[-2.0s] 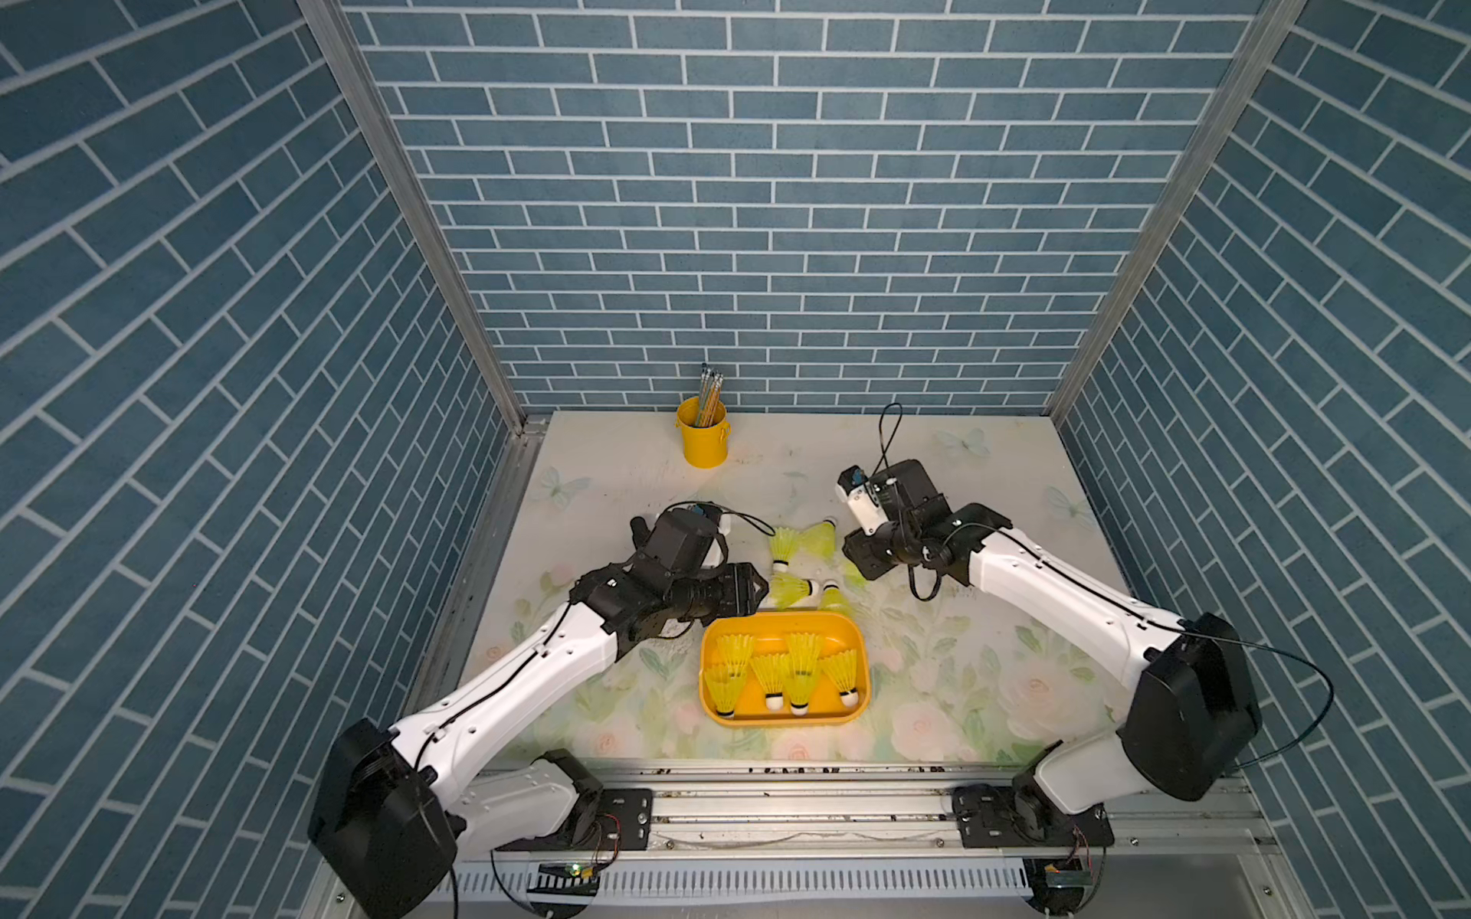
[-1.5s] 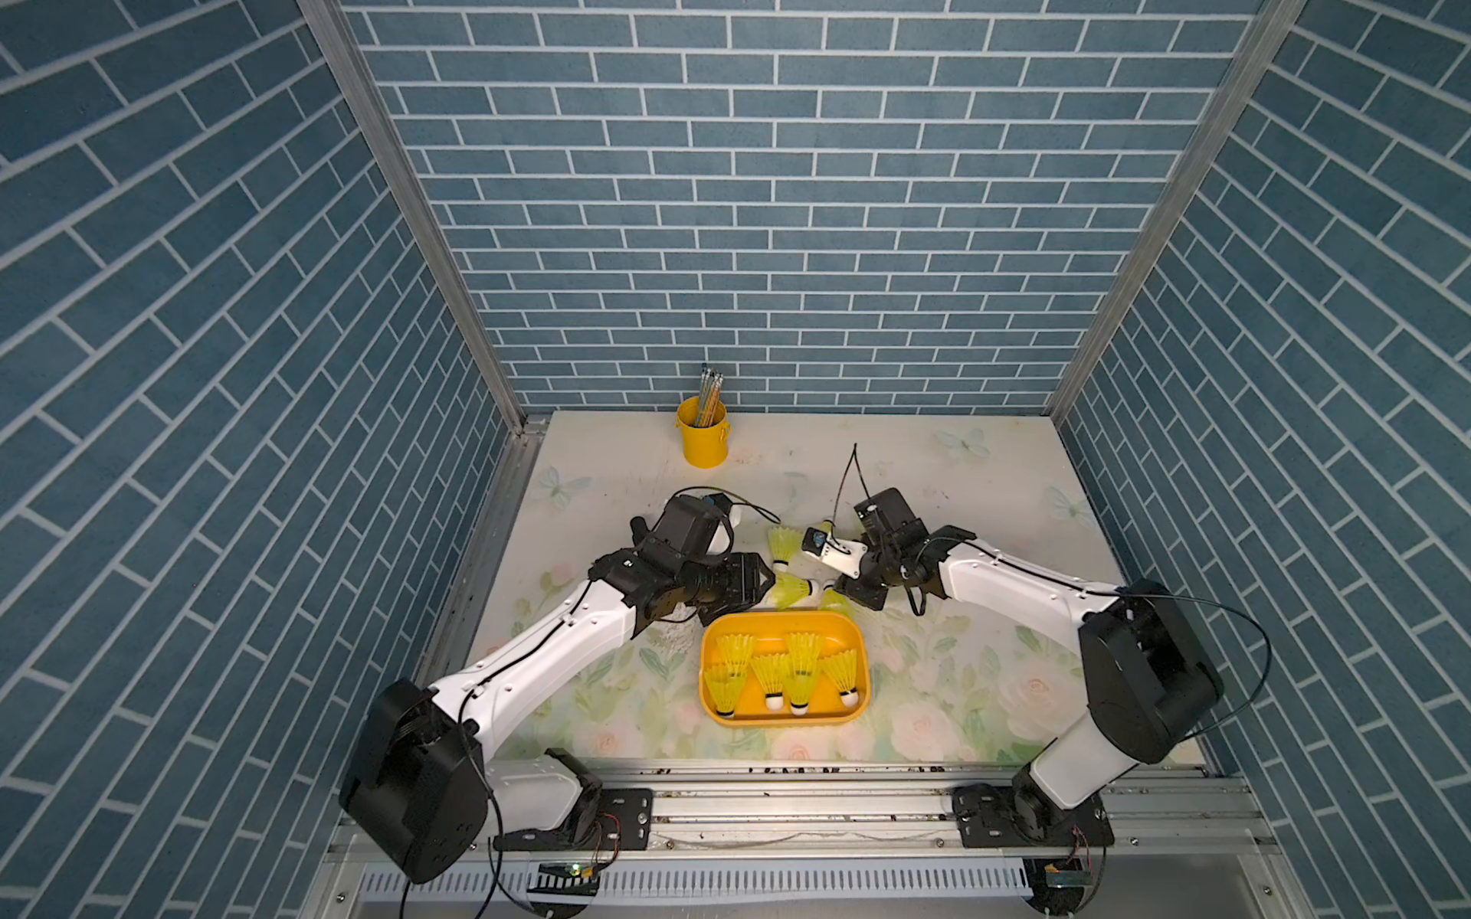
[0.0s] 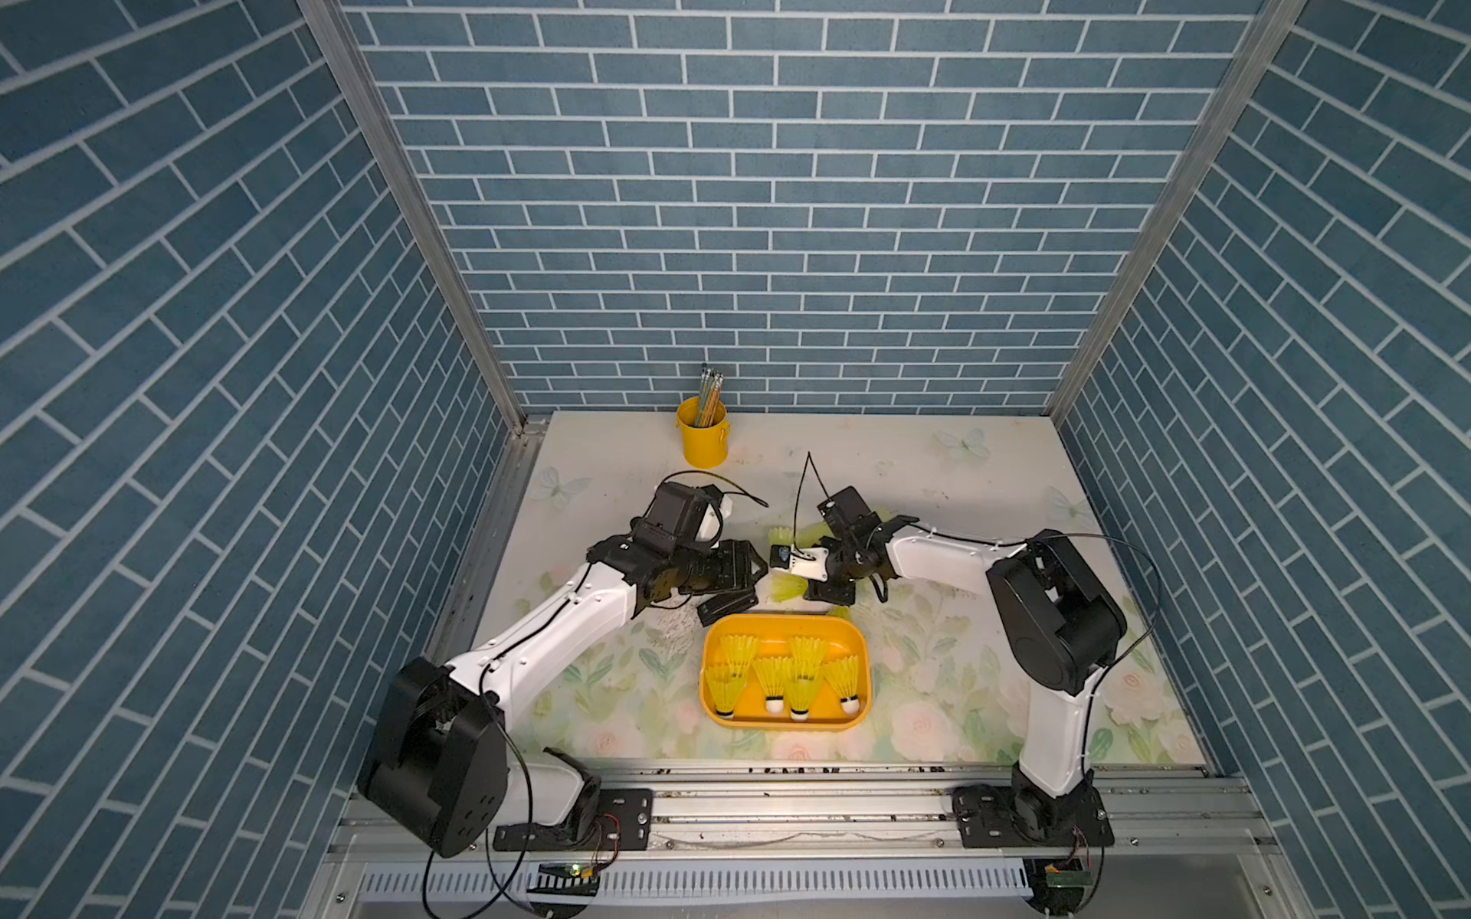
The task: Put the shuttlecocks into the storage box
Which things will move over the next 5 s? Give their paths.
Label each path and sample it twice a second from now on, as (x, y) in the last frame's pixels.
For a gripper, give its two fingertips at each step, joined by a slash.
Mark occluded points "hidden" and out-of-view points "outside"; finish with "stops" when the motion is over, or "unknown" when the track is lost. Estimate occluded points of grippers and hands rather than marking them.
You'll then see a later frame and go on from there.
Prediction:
yellow shuttlecock: (788, 586) (781, 581) (780, 581) (779, 581) (783, 574) (791, 554) (814, 554) (827, 630) (837, 662) (841, 670) (841, 675)
robot's left gripper: (734, 573)/(766, 568) (733, 577)/(765, 572) (733, 575)/(764, 570) (725, 582)/(757, 577) (724, 586)/(755, 581) (724, 579)/(756, 575) (732, 589)/(764, 587) (754, 624)/(787, 631) (760, 649)/(792, 661) (769, 659)/(802, 672) (775, 668)/(808, 682)
robot's right gripper: (805, 598)/(806, 574) (799, 588)/(799, 574) (798, 590)/(799, 568) (792, 582)/(792, 567) (801, 588)/(801, 574) (806, 570)/(810, 556) (824, 580)/(832, 570) (829, 660)/(840, 657) (836, 695)/(848, 698) stops

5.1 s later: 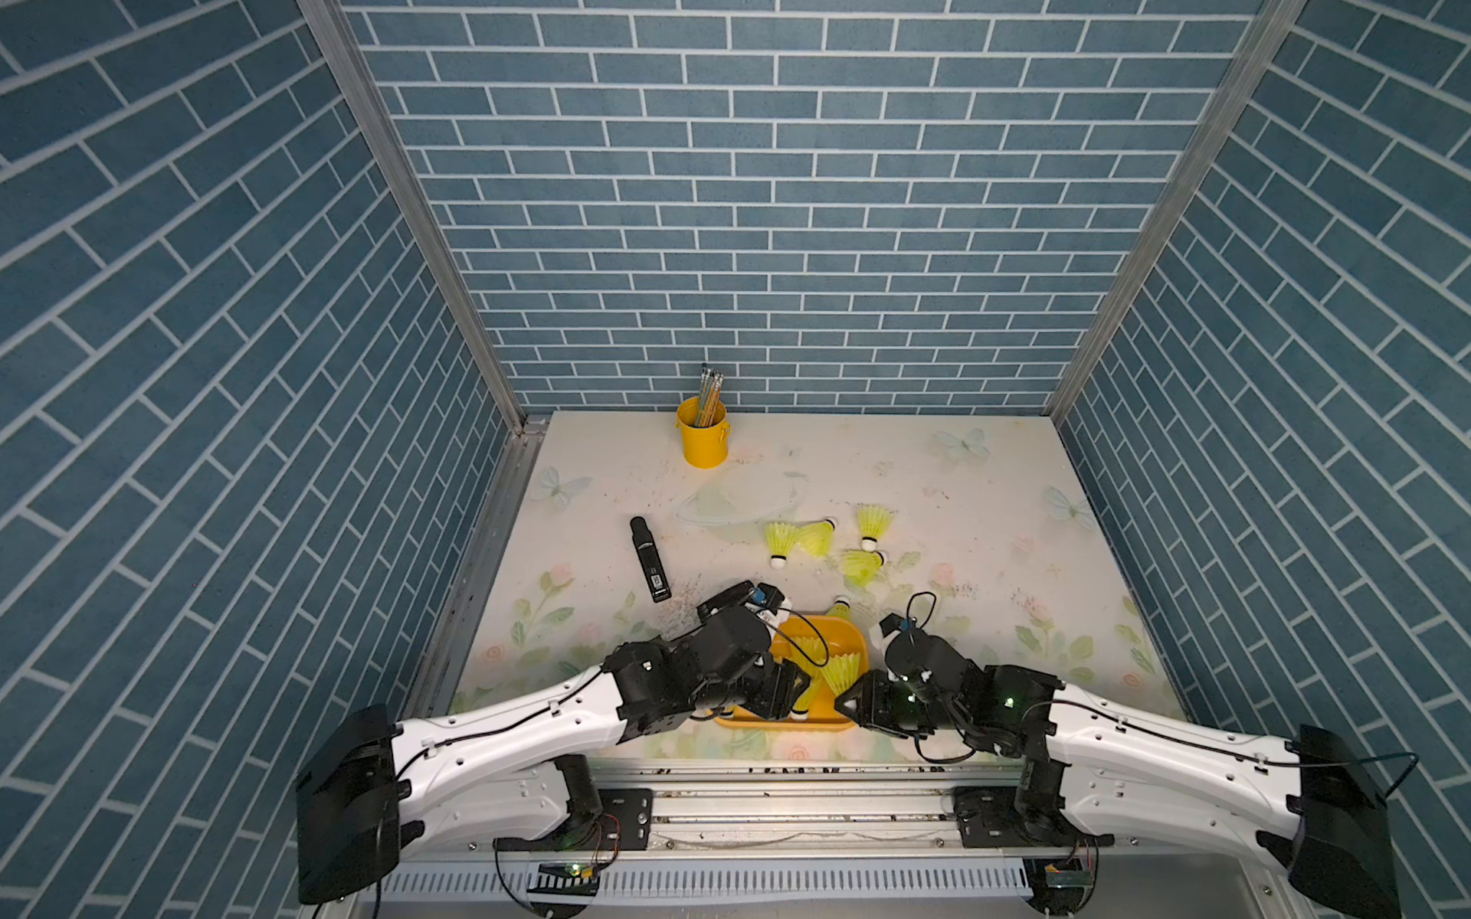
robot's left gripper: (776, 668)/(809, 682) (778, 664)/(811, 678) (778, 664)/(811, 678) (781, 660)/(814, 674) (782, 659)/(815, 673) (782, 658)/(815, 672) (782, 658)/(815, 672) (781, 658)/(815, 672) (789, 644)/(823, 656) (770, 598)/(805, 603) (753, 584)/(787, 585)
robot's right gripper: (837, 706)/(850, 710) (834, 706)/(850, 711) (831, 701)/(851, 707) (834, 690)/(854, 694) (847, 668)/(854, 669) (845, 669)/(847, 669) (837, 669)/(840, 669) (841, 664)/(845, 663) (847, 618)/(854, 618) (862, 570)/(880, 566) (875, 607)/(890, 599)

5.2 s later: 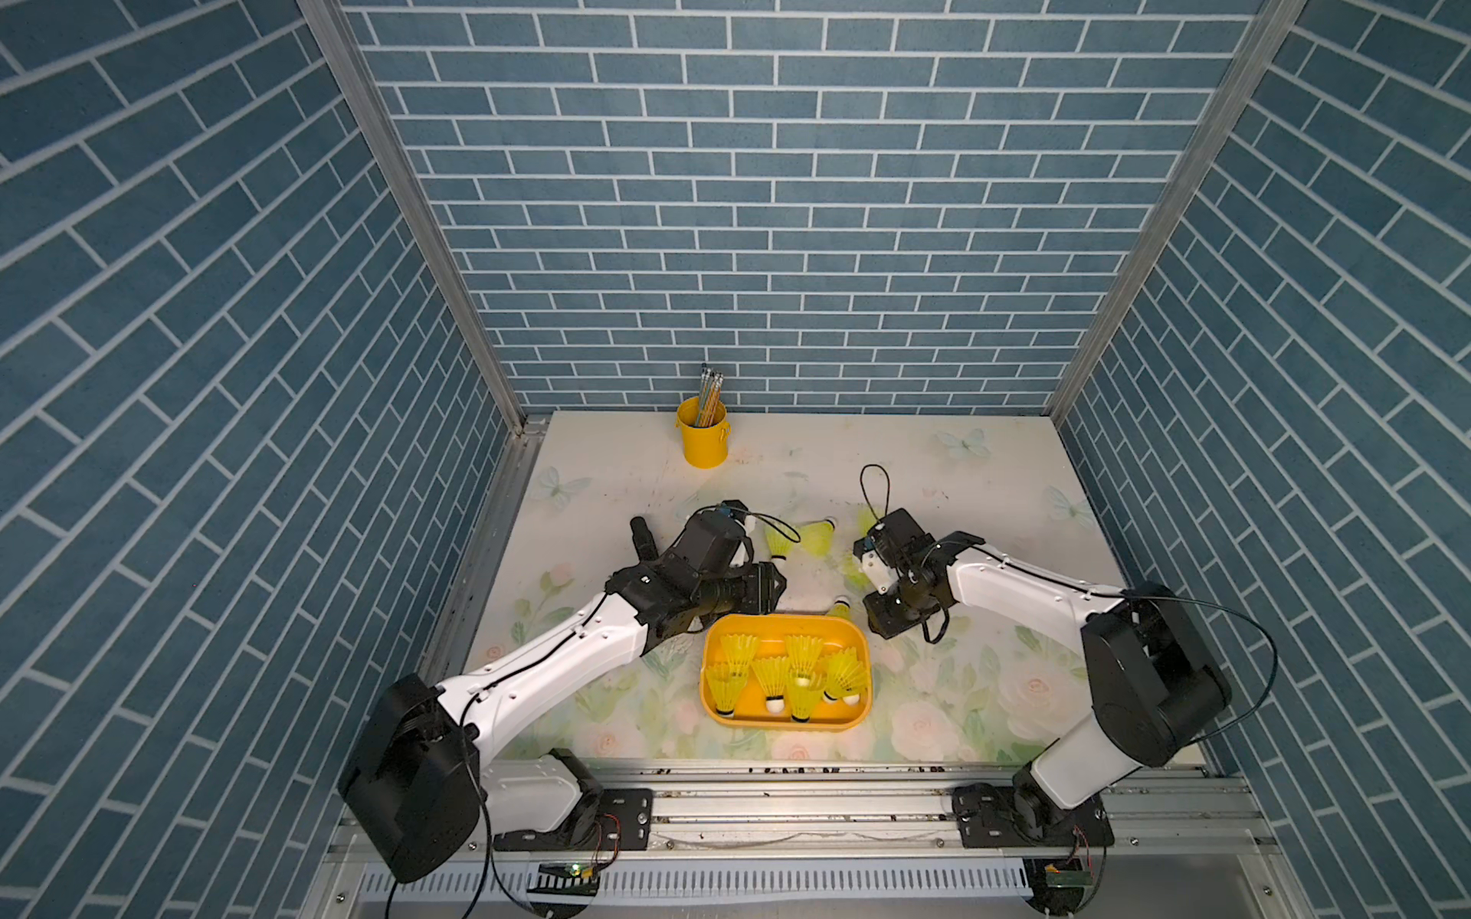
yellow shuttlecock: (779, 542) (779, 542) (779, 542) (779, 542) (779, 542) (779, 542) (779, 542) (776, 542) (775, 542) (764, 581) (745, 657)
yellow shuttlecock: (839, 613) (824, 609) (797, 605) (787, 601) stops
robot's left gripper: (751, 582)/(784, 583) (750, 580)/(783, 581) (749, 579)/(782, 580) (747, 579)/(781, 579) (746, 579)/(779, 580) (737, 576)/(772, 575) (720, 571)/(756, 568) (716, 572)/(752, 569) (714, 577)/(750, 574) (707, 589)/(743, 586) (704, 630)/(738, 629)
robot's right gripper: (872, 628)/(887, 620) (843, 625)/(859, 616) (812, 606)/(827, 599) (798, 593)/(812, 586) (812, 590)/(827, 576) (793, 569)/(814, 557) (769, 560)/(801, 553) (768, 557)/(787, 555) (772, 558)/(784, 556) (770, 586)/(783, 582) (749, 677)/(763, 672)

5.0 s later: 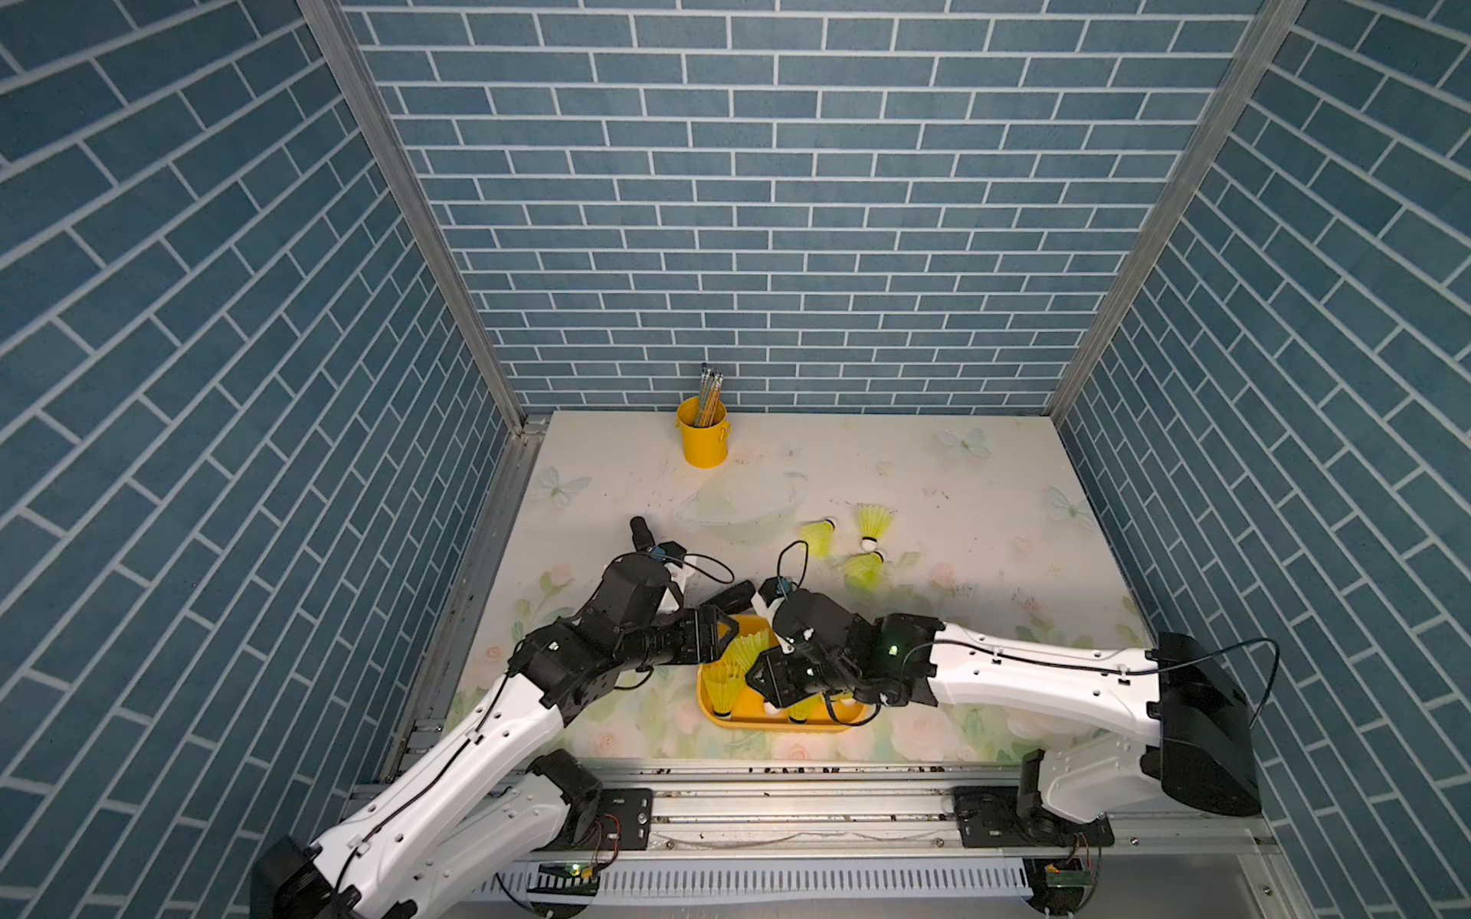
robot's left gripper: (704, 630)/(738, 629) (701, 648)/(735, 648) (701, 651)/(734, 651) (701, 673)/(733, 674) (698, 684)/(730, 686) (699, 684)/(731, 686) (701, 682)/(733, 683) (705, 678)/(737, 679) (720, 646)/(752, 647) (728, 610)/(763, 610) (712, 586)/(746, 581)
robot's right gripper: (749, 677)/(763, 672) (755, 696)/(770, 694) (752, 697)/(767, 696) (754, 704)/(768, 702) (754, 706)/(770, 704) (747, 703)/(772, 701) (753, 699)/(778, 697) (754, 687)/(780, 684) (790, 579)/(819, 575) (837, 553)/(858, 530) (831, 563)/(829, 533)

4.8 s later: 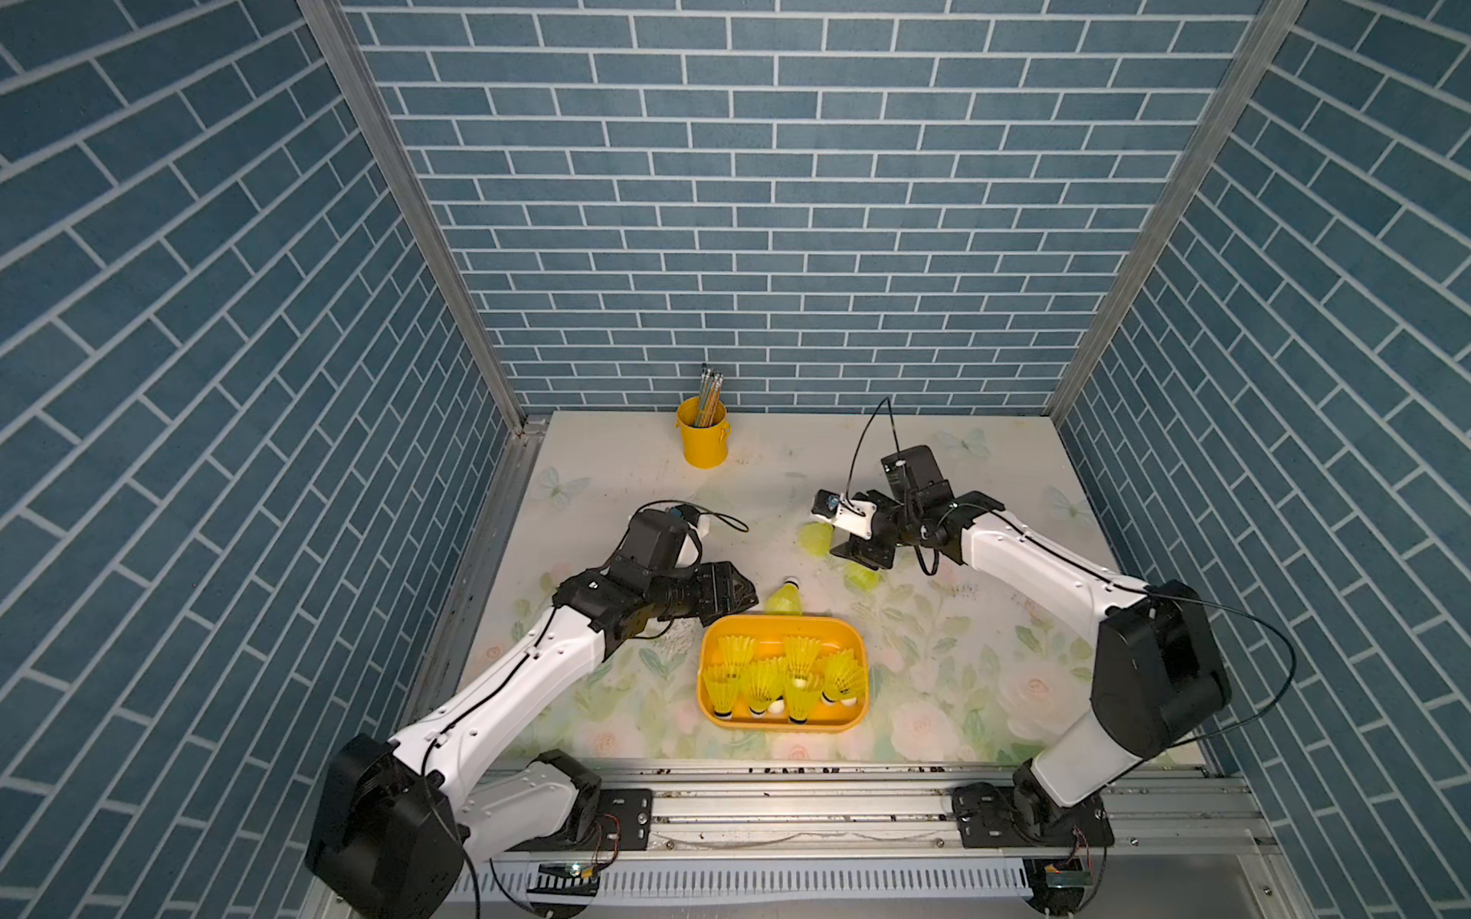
yellow shuttlecock: (784, 600) (784, 600) (784, 600) (775, 600) (769, 600) (777, 587) (788, 571) (791, 554) (791, 563) (787, 605) (795, 630)
robot's left gripper: (713, 590)/(748, 586) (719, 588)/(751, 582) (722, 587)/(753, 582) (715, 586)/(747, 580) (710, 587)/(742, 581) (709, 590)/(740, 584) (709, 589)/(741, 582) (709, 590)/(741, 584) (714, 596)/(746, 591) (724, 612)/(756, 611) (733, 638)/(764, 642)
robot's right gripper: (833, 552)/(839, 520) (814, 577)/(805, 549) (804, 594)/(791, 565) (792, 594)/(778, 567) (786, 596)/(775, 577) (791, 595)/(785, 582) (810, 581)/(812, 569) (804, 572)/(810, 563) (797, 590)/(806, 585) (795, 633)/(806, 630) (798, 657)/(811, 658)

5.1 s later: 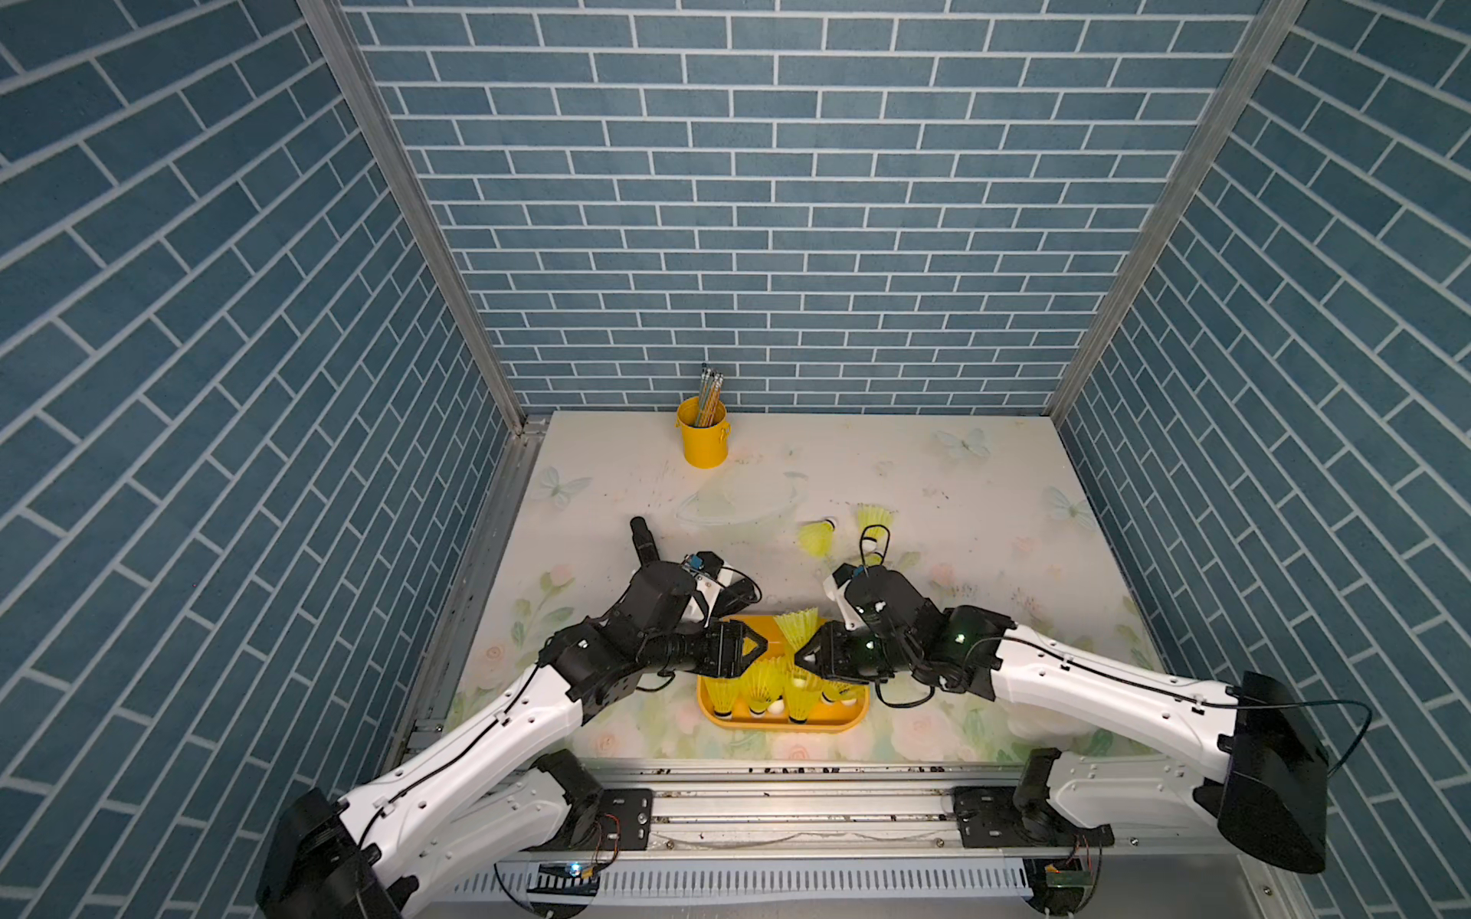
yellow shuttlecock: (798, 634) (798, 646) (800, 652) (800, 655) (795, 652) (788, 673) stops
robot's left gripper: (735, 641)/(766, 646) (742, 652)/(773, 659) (748, 654)/(780, 662) (748, 652)/(780, 661) (749, 651)/(780, 660) (748, 651)/(780, 659) (751, 644)/(783, 651) (765, 598)/(801, 601) (781, 577)/(816, 577) (774, 571)/(809, 571) (770, 572)/(804, 571)
robot's right gripper: (797, 660)/(810, 663) (796, 671)/(809, 675) (799, 679)/(813, 683) (799, 683)/(813, 687) (796, 680)/(813, 685) (796, 681)/(815, 686) (807, 618)/(830, 623) (897, 536)/(921, 525) (907, 549)/(925, 530) (904, 573)/(911, 545) (883, 584)/(883, 543)

